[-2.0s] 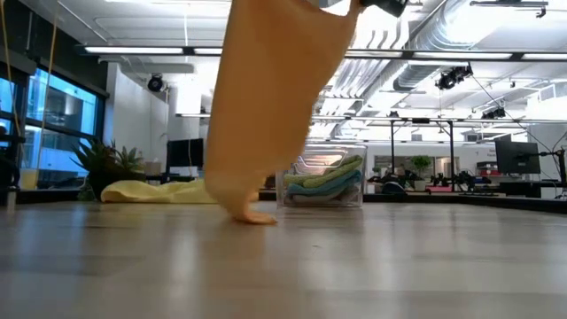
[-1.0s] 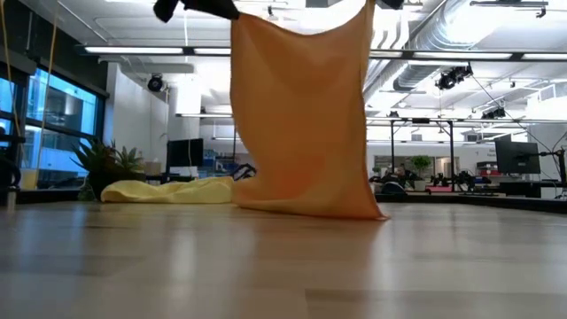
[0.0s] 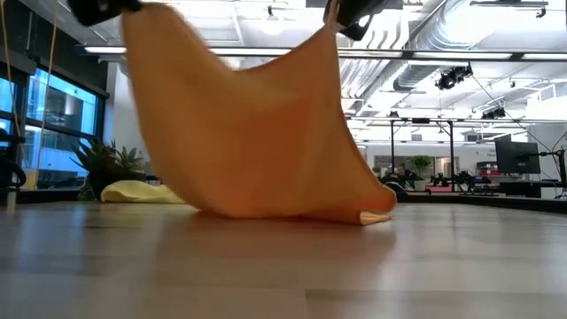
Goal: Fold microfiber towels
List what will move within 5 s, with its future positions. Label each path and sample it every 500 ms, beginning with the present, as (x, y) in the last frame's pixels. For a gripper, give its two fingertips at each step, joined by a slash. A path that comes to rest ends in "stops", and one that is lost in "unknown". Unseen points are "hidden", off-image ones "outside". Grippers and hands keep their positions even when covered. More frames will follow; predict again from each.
orange microfiber towel: (257, 135) (226, 168) (224, 198) (222, 228) (221, 246) (221, 246) (221, 246) (221, 246) (236, 248) (248, 250) (248, 250)
robot's left gripper: outside outside outside outside outside outside (131, 138)/(120, 134) (180, 106)/(181, 84) (188, 95)/(189, 68) (177, 81)/(173, 57) outside
robot's right gripper: (348, 22)/(348, 22) (310, 35)/(310, 35) (403, 101)/(403, 101) outside/(493, 75) outside/(551, 141) (482, 122)/(463, 145) (365, 165)/(365, 165) (359, 218)/(359, 218) (376, 211)/(376, 211) (374, 149)/(374, 149) (406, 40)/(406, 40)

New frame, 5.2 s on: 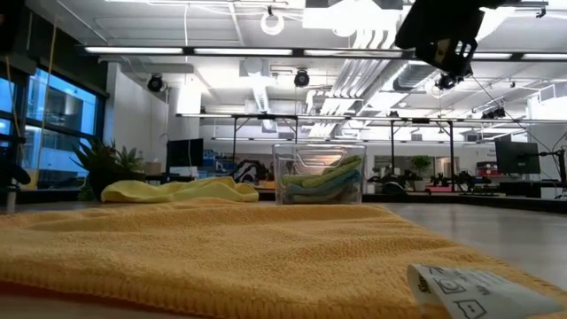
robot's right gripper: (404, 46)/(404, 46) (399, 50)/(399, 50) (398, 52)/(398, 52) (392, 55)/(392, 55) (381, 60)/(381, 60) (381, 60)/(381, 60) (380, 60)/(380, 61) (485, 46)/(477, 63) outside outside outside

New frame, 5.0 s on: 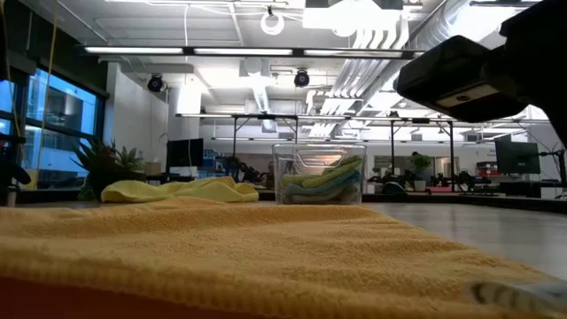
orange microfiber towel: (248, 252) (244, 128) (252, 142) (249, 185) (239, 197) (233, 197) (229, 195) (225, 193) (223, 192) (225, 192) (228, 209)
robot's left gripper: outside outside outside (56, 60)/(56, 60) (149, 98)/(149, 98) (155, 111)/(155, 111) (144, 117)/(144, 117) (143, 118)/(143, 118) (136, 121)/(136, 121) (143, 119)/(143, 120) (140, 120)/(138, 122)
robot's right gripper: outside outside outside (423, 109)/(423, 109) (400, 147)/(400, 147) (382, 156)/(382, 156) (382, 157)/(382, 157) (382, 157)/(382, 157) (381, 158)/(381, 158) (380, 158)/(380, 158) (388, 159)/(390, 158)

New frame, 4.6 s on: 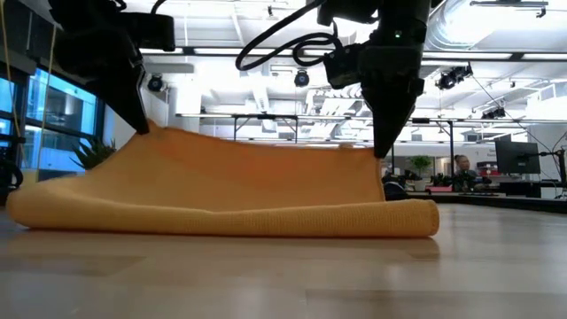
orange microfiber towel: (225, 192) (229, 213) (229, 213) (229, 213) (229, 216) (229, 216) (229, 216) (229, 216) (229, 216) (283, 216) (373, 215)
robot's left gripper: (144, 119)/(143, 119) (133, 122)/(131, 125) (124, 115)/(114, 103) (110, 179)/(110, 179) (142, 179)/(142, 179) (124, 128)/(124, 128) (86, 151)/(86, 151) (74, 162)/(74, 162) (78, 162)/(78, 162) (82, 161)/(82, 161) (83, 160)/(83, 160)
robot's right gripper: (380, 157)/(381, 158) (391, 158)/(393, 157) (447, 155)/(448, 156) (432, 152)/(432, 152) (427, 152)/(427, 152) (414, 108)/(418, 115) (394, 136)/(423, 156) (361, 211)/(399, 223) (366, 230)/(396, 237) (397, 240)/(399, 240) (452, 220)/(452, 220)

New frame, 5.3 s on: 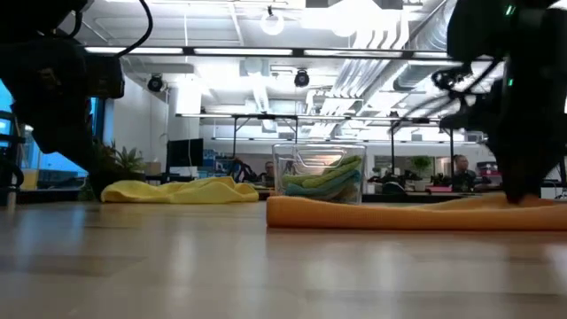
orange microfiber towel: (427, 214) (415, 198) (393, 190) (363, 181) (352, 184) (343, 188) (337, 193) (332, 200) (328, 206) stops
robot's left gripper: (91, 156)/(91, 156) (104, 148)/(104, 148) (109, 146)/(109, 146) (114, 145)/(114, 145) (126, 138)/(126, 138) (126, 138)/(126, 138) (126, 138)/(126, 138) (126, 138)/(126, 138) (125, 138)/(125, 138) (124, 128)/(124, 128) (136, 101)/(136, 101)
robot's right gripper: (516, 206)/(516, 206) (442, 157)/(442, 157) (370, 150)/(370, 150) (339, 130)/(339, 130) (328, 121)/(328, 121) (321, 142)/(321, 142) (319, 142)/(319, 143) (283, 105)/(302, 129) (418, 126)/(441, 138) (454, 157)/(480, 167) (419, 122)/(442, 150)

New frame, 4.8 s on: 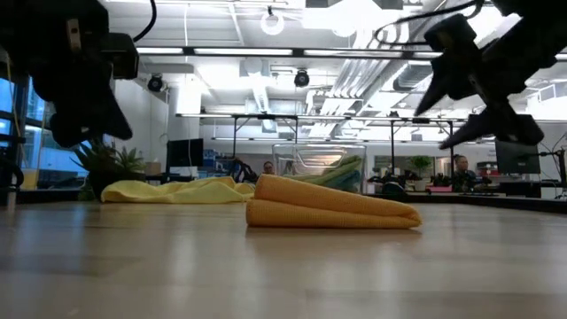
orange microfiber towel: (328, 206) (328, 206) (328, 206) (328, 206) (328, 206) (331, 206) (357, 204) (416, 195) (385, 130) (356, 84) (339, 111)
robot's left gripper: (125, 122)/(125, 122) (170, 45)/(170, 45) (184, 15)/(184, 15) (177, 6)/(177, 6) (168, 17)/(168, 17) (166, 17)/(166, 17) (166, 17)/(166, 17) (166, 19)/(166, 19) (168, 25)/(168, 25) stops
robot's right gripper: (418, 120)/(442, 149) (427, 127)/(451, 157) (413, 140)/(454, 179) (371, 155)/(417, 188) (337, 201)/(387, 220) (340, 223)/(380, 233) (381, 225)/(382, 225) (420, 180)/(420, 180) (411, 72)/(411, 72) (345, 46)/(345, 46) (322, 101)/(322, 101)

